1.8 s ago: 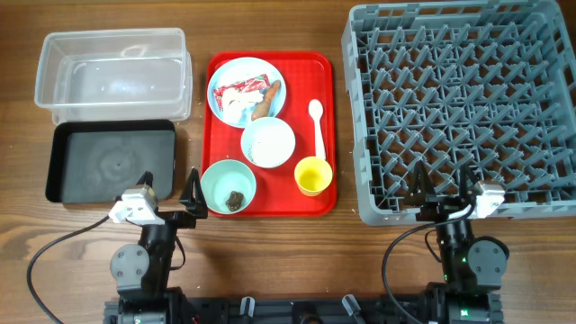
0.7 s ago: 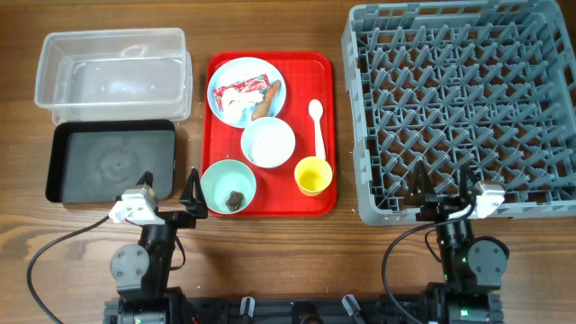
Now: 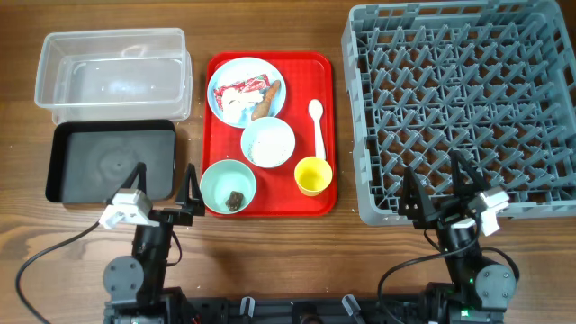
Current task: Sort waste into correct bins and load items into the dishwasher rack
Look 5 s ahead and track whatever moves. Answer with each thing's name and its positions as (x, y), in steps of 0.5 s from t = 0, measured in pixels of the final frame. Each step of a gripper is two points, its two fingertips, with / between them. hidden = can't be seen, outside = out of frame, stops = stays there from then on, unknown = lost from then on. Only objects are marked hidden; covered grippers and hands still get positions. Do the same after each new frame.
red snack wrapper: (241, 88) (241, 88) (241, 88) (239, 87) (234, 85) hidden (130, 78) (124, 76) stops
crumpled white napkin: (239, 103) (239, 103) (239, 103) (236, 103) (231, 103) (195, 50) (149, 80) stops
carrot: (265, 101) (265, 101) (265, 101) (265, 101) (265, 101) (265, 101) (265, 101) (265, 101) (265, 101) (263, 101) (246, 71)
robot's left gripper: (143, 162)/(189, 164) (122, 105)/(173, 101) (193, 40)/(239, 42) (223, 77)/(258, 87) (242, 93)/(244, 93) (205, 22)/(205, 22) (109, 59)/(144, 39) (171, 21)/(214, 21) (240, 83)/(267, 95) (250, 98)/(271, 107) (255, 88)/(259, 90)
robot's right gripper: (409, 167)/(452, 152) (406, 148)/(455, 122) (381, 117)/(417, 98) (367, 124)/(393, 121) (367, 124)/(393, 122) (367, 124)/(393, 122) (367, 124)/(393, 122) (367, 124)/(393, 122) (367, 126)/(393, 124) stops

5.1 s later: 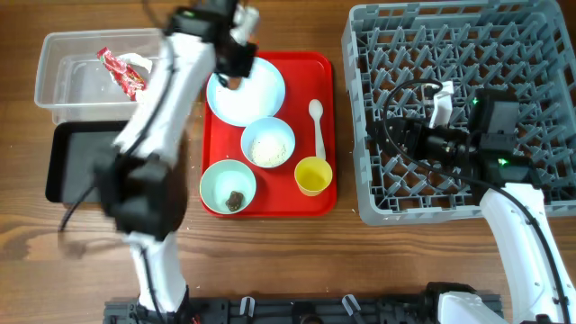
carrot: (242, 63) (98, 136) (95, 163) (102, 171) stops
light blue bowl: (268, 142) (268, 142) (268, 142) (268, 142) (268, 142) (268, 139) (250, 138) (160, 145) (106, 159) (121, 150) (127, 144)
white rice: (268, 149) (268, 149) (268, 149) (268, 149) (268, 149) (269, 146) (251, 145) (160, 151) (105, 166) (116, 160) (124, 160)
robot's left gripper: (238, 66)/(243, 67) (72, 135)/(75, 131) (102, 187)/(110, 157) (103, 62)/(126, 28) (271, 107)/(306, 117) (290, 143)/(305, 146) (293, 138)/(293, 138) (187, 106)/(187, 106) (129, 140)/(129, 140) (144, 123)/(144, 123) (130, 136)/(130, 136)

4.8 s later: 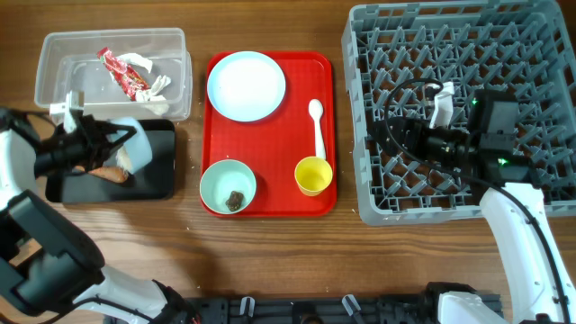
light blue bowl: (130, 144) (123, 144) (116, 145) (129, 127) (162, 76) hidden (274, 139) stops
white rice: (122, 158) (126, 163) (129, 168) stops
green bowl: (228, 186) (228, 186) (228, 186) (228, 186) (228, 186) (228, 186) (228, 186) (228, 186) (225, 187) (220, 165) (166, 139)
brown food scrap: (235, 201) (235, 201) (235, 201) (235, 201) (235, 201) (235, 201) (235, 201) (235, 201) (233, 201) (228, 177) hidden
robot's left gripper: (136, 130)/(136, 130) (112, 138)/(112, 138) (104, 133)/(104, 133) (106, 131)/(106, 131) (235, 79)/(236, 79) (286, 129)/(286, 130) (290, 149)/(293, 151) (255, 136)/(269, 136) (251, 190)/(259, 190) (254, 169)/(254, 169) (157, 117)/(157, 117)

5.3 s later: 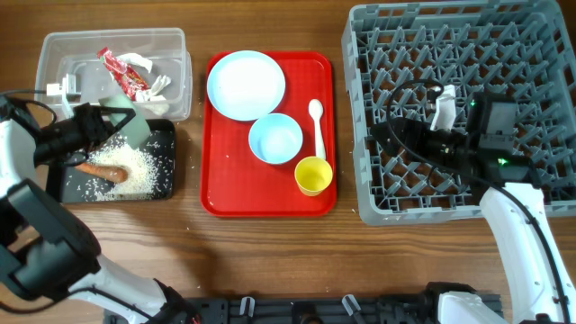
green bowl: (126, 121) (118, 127) (111, 126) (130, 128) (181, 146) (232, 164) (235, 171) stops
yellow cup: (313, 176) (313, 176) (313, 176) (313, 176) (313, 176) (313, 176) (313, 176) (313, 176) (315, 175) (311, 142) (304, 106)
robot's left gripper: (135, 112)/(135, 112) (119, 119)/(119, 119) (106, 110)/(106, 110) (106, 108)/(106, 108) (240, 134)/(240, 134) (263, 167)/(263, 167) (251, 174)/(270, 174) (277, 151)/(299, 153) (299, 174)/(300, 174) (304, 159)/(304, 159) (282, 96)/(282, 96)
robot's right gripper: (373, 129)/(402, 134) (373, 129)/(402, 134) (373, 129)/(402, 134) (373, 129)/(402, 134) (373, 128)/(402, 133) (373, 128)/(403, 133) (373, 128)/(404, 133) (374, 127)/(404, 132) (374, 128)/(404, 133) (374, 120)/(403, 125) (346, 113)/(362, 88)

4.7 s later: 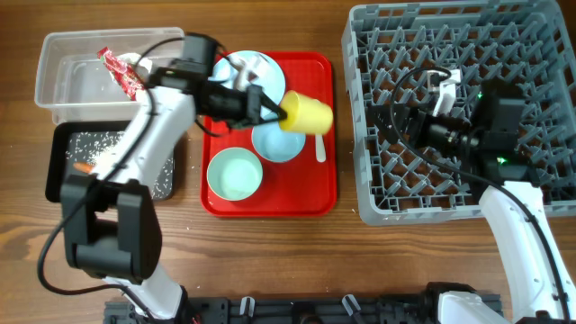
yellow cup: (306, 113) (303, 99) (313, 104) (326, 114) (326, 112) (368, 95) (406, 123) (409, 150) (412, 177) hidden hidden
robot's left gripper: (286, 114)/(286, 114) (282, 97)/(282, 97) (310, 116)/(310, 116) (310, 116)/(310, 116) (310, 116)/(310, 115) (304, 121)/(309, 117) (239, 129)/(259, 128) (231, 127)/(253, 127) (231, 127)/(252, 127) (230, 124)/(254, 124) (188, 125)/(209, 115)
robot's right gripper: (368, 110)/(393, 107) (335, 126)/(344, 93) (333, 127)/(338, 94) (331, 126)/(336, 98) (323, 125)/(326, 106) (367, 102)/(372, 94) (400, 122)/(425, 129) (411, 167)/(441, 173) (403, 175)/(441, 182) (361, 99)/(393, 102) (289, 123)/(311, 125)

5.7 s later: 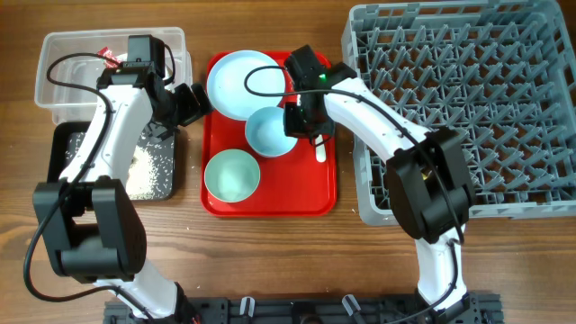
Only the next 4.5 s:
light blue bowl: (272, 131) (301, 90) (419, 11) hidden (405, 28) (386, 45) (374, 62) stops
robot's left gripper: (174, 131)/(210, 110) (161, 129)/(199, 107) (135, 121)/(177, 99) stops
robot's right gripper: (297, 134)/(298, 134) (332, 92)/(332, 92) (457, 16)/(457, 16) outside (414, 19)/(414, 19) (377, 31)/(393, 15) (311, 52)/(344, 27) (248, 133)/(280, 128) (254, 166)/(272, 167) (260, 172)/(261, 172)

